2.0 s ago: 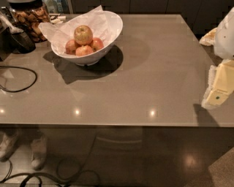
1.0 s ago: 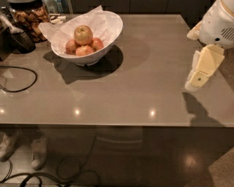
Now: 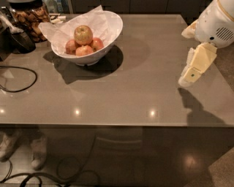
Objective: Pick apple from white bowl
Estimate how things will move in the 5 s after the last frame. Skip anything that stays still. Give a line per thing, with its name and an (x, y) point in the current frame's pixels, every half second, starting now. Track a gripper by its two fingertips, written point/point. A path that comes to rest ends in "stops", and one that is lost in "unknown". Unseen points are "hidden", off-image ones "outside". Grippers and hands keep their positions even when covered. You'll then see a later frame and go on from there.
robot gripper: (182, 84)/(183, 34) (171, 76)/(178, 27) (166, 72)/(175, 23) (162, 69)/(173, 22) (152, 61)/(167, 22) (144, 55)/(158, 20) (141, 52)/(156, 18) (125, 45)/(140, 12) (110, 41)/(122, 6) (106, 39)/(119, 6) (94, 33)/(108, 5)

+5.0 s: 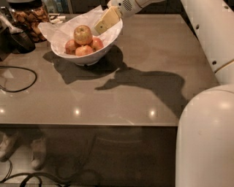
robot gripper: (94, 33)/(108, 5) (93, 33)/(107, 5) (89, 33)/(103, 5) (86, 33)/(99, 6) (85, 34)/(98, 7) (85, 35)/(98, 8) (85, 35)/(97, 9) (84, 37)/(95, 10) (84, 39)/(93, 12) (82, 41)/(90, 14) (79, 43)/(87, 16)

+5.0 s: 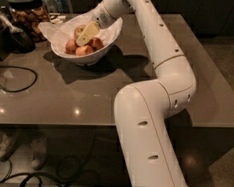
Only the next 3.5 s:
yellow-red apple: (83, 35) (83, 35) (83, 35) (83, 34) (82, 32) (80, 29) (77, 22) (78, 16)
robot gripper: (79, 43)/(87, 16) (78, 43)/(84, 20) (77, 41)/(81, 28) (76, 39)/(80, 28) (75, 37)/(79, 27) (73, 34)/(77, 24) (69, 27)/(73, 18) (69, 19)/(74, 11)

